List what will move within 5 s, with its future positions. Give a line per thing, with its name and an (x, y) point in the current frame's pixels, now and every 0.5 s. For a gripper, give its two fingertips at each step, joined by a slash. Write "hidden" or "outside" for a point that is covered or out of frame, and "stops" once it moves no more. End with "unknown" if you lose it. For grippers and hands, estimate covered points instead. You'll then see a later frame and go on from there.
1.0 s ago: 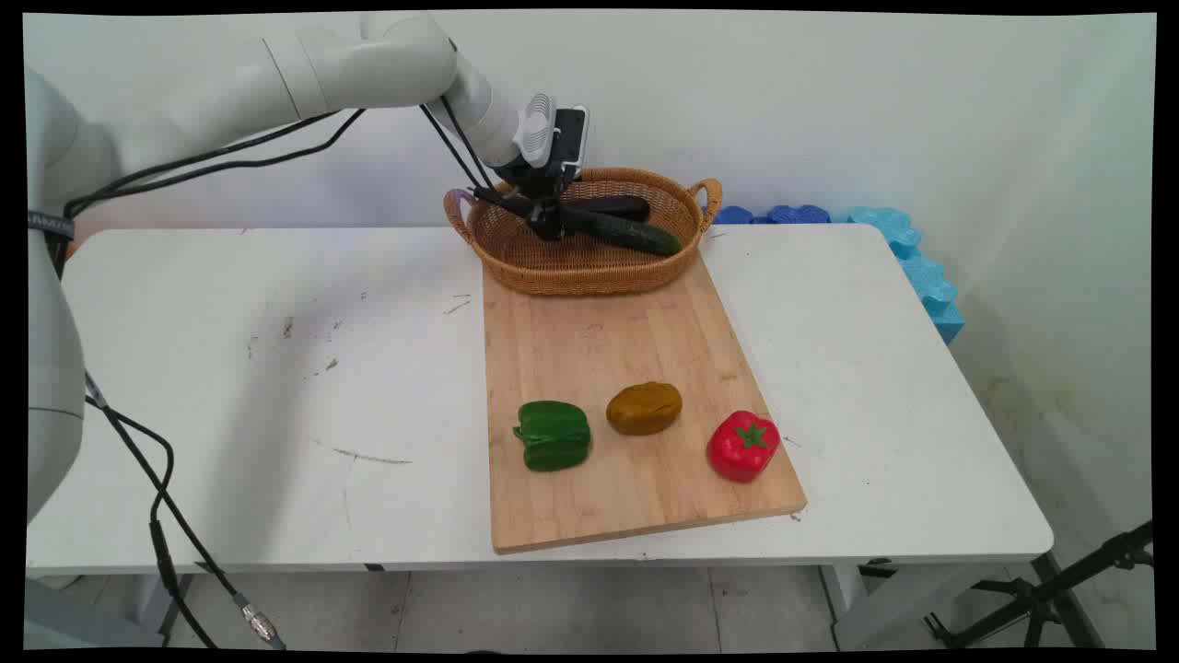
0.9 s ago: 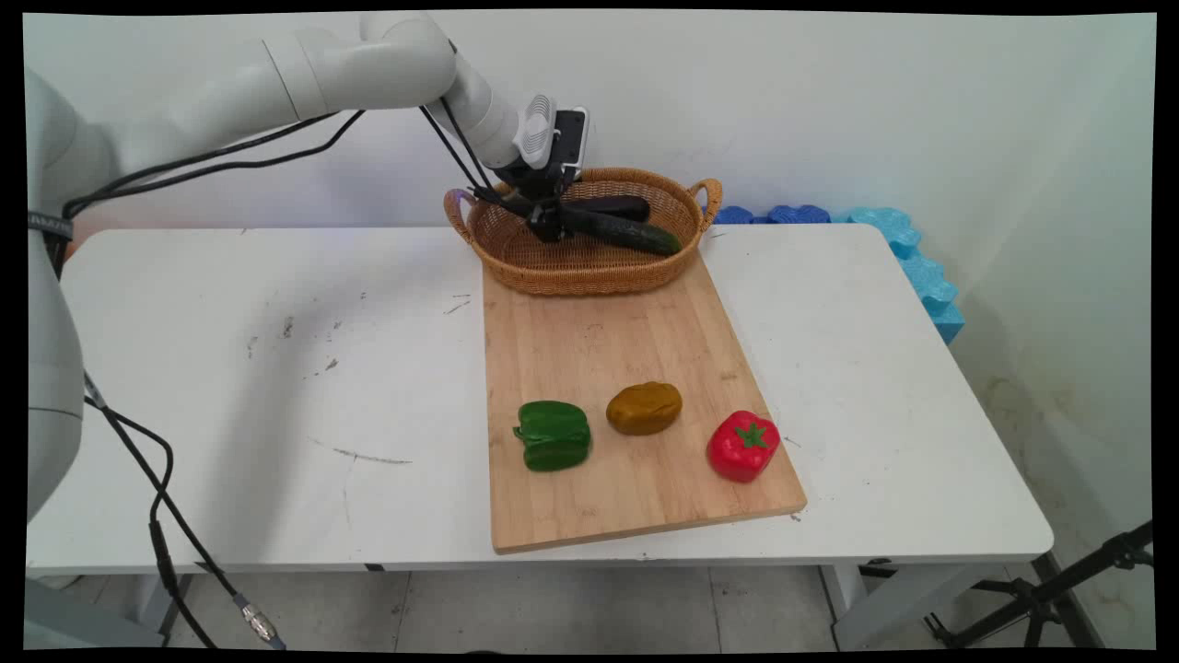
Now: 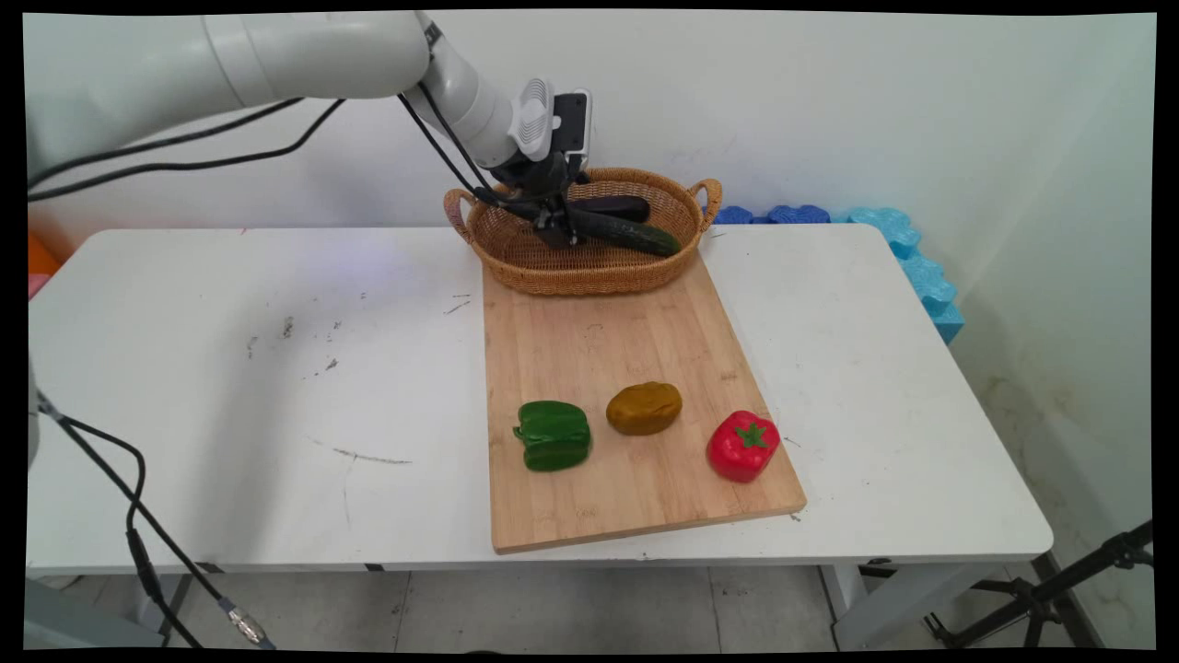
yellow-brown potato: (645, 407) (645, 407) (645, 407) (645, 407) (645, 407) (645, 407) (648, 403) (642, 361) (637, 319) (614, 273) (585, 226)
black robot gripper: (566, 245)/(582, 182) (584, 274)/(593, 204) (608, 328)/(601, 258) (618, 379)/(603, 314) (626, 419)/(609, 357) (634, 437)/(622, 378) (640, 427)/(633, 385) (634, 383)/(626, 342) (628, 339)/(619, 299) (605, 292)/(598, 254) (576, 244)/(572, 209)

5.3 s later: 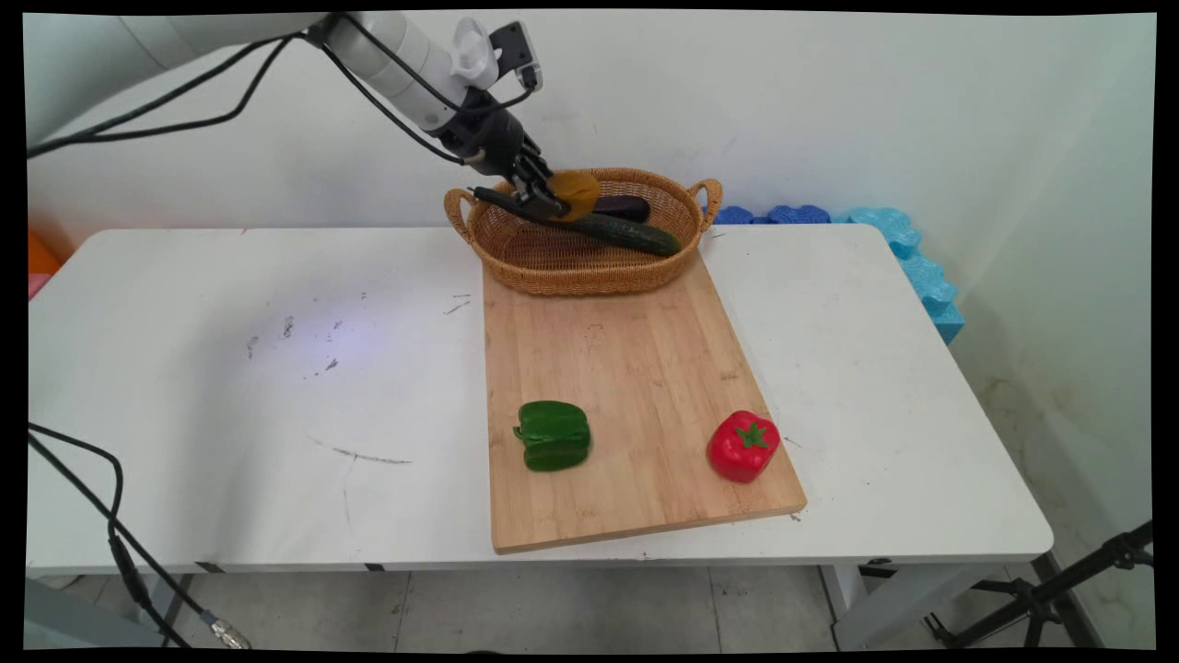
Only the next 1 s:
yellow-brown potato: (566, 195) (557, 219) (548, 244)
black robot gripper: (556, 212)/(554, 179) (555, 231)/(552, 199) (553, 250)/(549, 220)

